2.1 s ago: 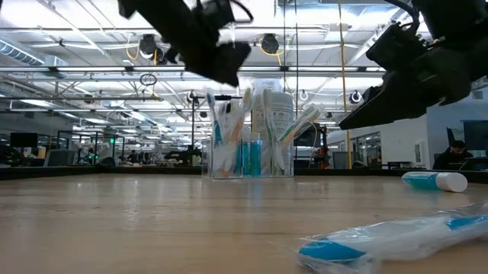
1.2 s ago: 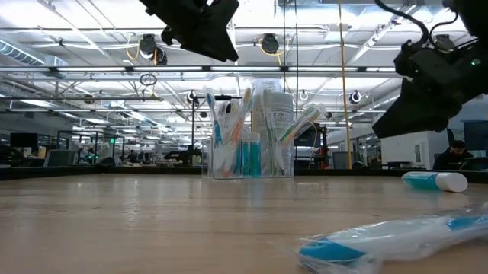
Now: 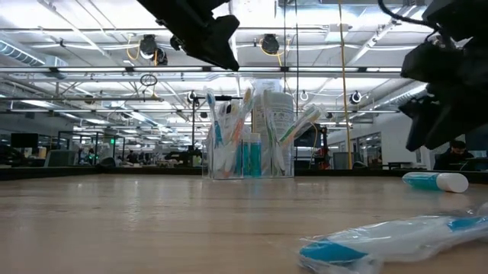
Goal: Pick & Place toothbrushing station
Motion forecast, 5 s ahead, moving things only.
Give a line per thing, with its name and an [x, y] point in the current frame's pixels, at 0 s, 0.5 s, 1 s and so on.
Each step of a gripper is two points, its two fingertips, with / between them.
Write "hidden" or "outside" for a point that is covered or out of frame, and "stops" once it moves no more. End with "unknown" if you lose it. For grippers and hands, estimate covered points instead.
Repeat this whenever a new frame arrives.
small blue mouthwash bottle with white cap: [435, 181] [435, 181] [435, 181] [435, 181] [435, 181] [435, 181] [422, 182] [414, 184] [409, 184] stops
robot's left gripper: [228, 65]/[237, 67] [226, 71]/[234, 74] [226, 81]/[233, 84] [230, 79]/[237, 82] [228, 76]/[235, 80] [229, 76]/[235, 80] [229, 77]/[235, 81] [230, 78]/[236, 81] [231, 78]/[238, 81] [231, 78]/[239, 79] [237, 79]/[244, 79]
robot's right gripper: [424, 142]/[409, 145] [445, 155]/[420, 154] [426, 160]/[405, 157] [376, 102]/[361, 101] [393, 161]/[372, 150] [443, 153]/[413, 149] [436, 180]/[404, 169] [402, 156]/[381, 147] [422, 143]/[402, 148] [440, 126]/[406, 134] [446, 165]/[404, 152]

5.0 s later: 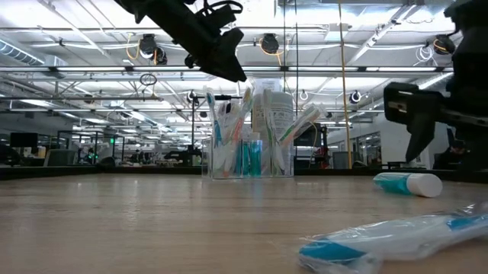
small blue mouthwash bottle with white cap: [408, 184] [403, 184] [374, 163] [338, 139] [295, 74] [254, 84] [244, 83] [250, 104] [258, 100] [258, 83] [255, 102]
robot's left gripper: [237, 79]/[244, 79] [237, 80]/[245, 79] [241, 80]/[248, 78] [240, 81]/[248, 79] [215, 49]/[221, 46] [208, 36]/[213, 31] [198, 51]/[202, 48] [198, 50]/[203, 47] [199, 46]/[203, 42] stops
robot's right gripper: [446, 165]/[404, 152] [428, 171]/[387, 161] [411, 193]/[379, 181] [378, 179]/[362, 172] [276, 31]/[278, 31] [247, 52]/[249, 56] [237, 49]/[239, 54] [238, 84]/[242, 85] [250, 82]/[255, 83] [246, 52]/[250, 55] [248, 87]/[253, 89]

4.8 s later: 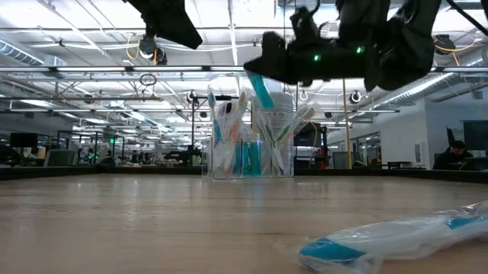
small blue mouthwash bottle with white cap: [259, 88] [249, 123] [251, 124] [256, 155] stops
robot's right gripper: [250, 66]/[255, 68] [240, 104]/[245, 107] [242, 105]/[247, 107] [241, 106]/[248, 107] [235, 89]/[243, 89] [290, 70]/[288, 75] [446, 93]/[392, 114] outside/[452, 168] outside outside [388, 128]/[386, 128]

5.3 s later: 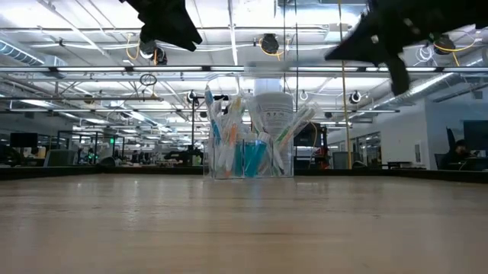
plastic-wrapped blue and white toothbrush: [296, 64] [299, 71] [289, 100] [283, 132] [278, 138] [274, 139] [274, 139] [270, 139] stops
robot's left gripper: [195, 49]/[201, 42] [196, 49]/[201, 42] [196, 48]/[201, 42] [196, 48]/[201, 42] [196, 48]/[201, 42] [196, 49]/[200, 43] [196, 49]/[200, 43] [195, 43]/[198, 37] [169, 5]/outside [130, 25]/[118, 19] [103, 35]/[83, 27]
robot's right gripper: [328, 64]/[328, 64] [323, 58]/[323, 58] [309, 80]/[309, 80] [297, 113]/[297, 113] [282, 108]/[279, 105] [279, 105]/[272, 93] [280, 113]/[275, 102] [290, 83]/[288, 72] [341, 17]/[337, 22] [388, 36]/[376, 45] [418, 45]/[399, 56]

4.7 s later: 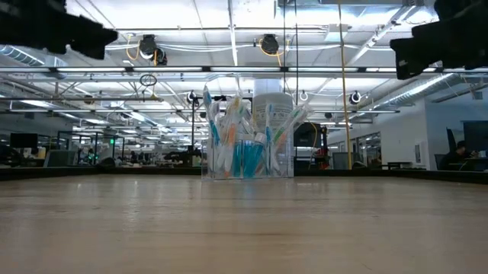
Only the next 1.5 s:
robot's left gripper: [121, 33]/[107, 27] [96, 37]/[75, 29] [86, 35]/[60, 26] [92, 46]/[68, 38]
robot's right gripper: [408, 30]/[391, 42] [437, 37]/[413, 49] [447, 35]/[420, 44] [447, 36]/[420, 44]

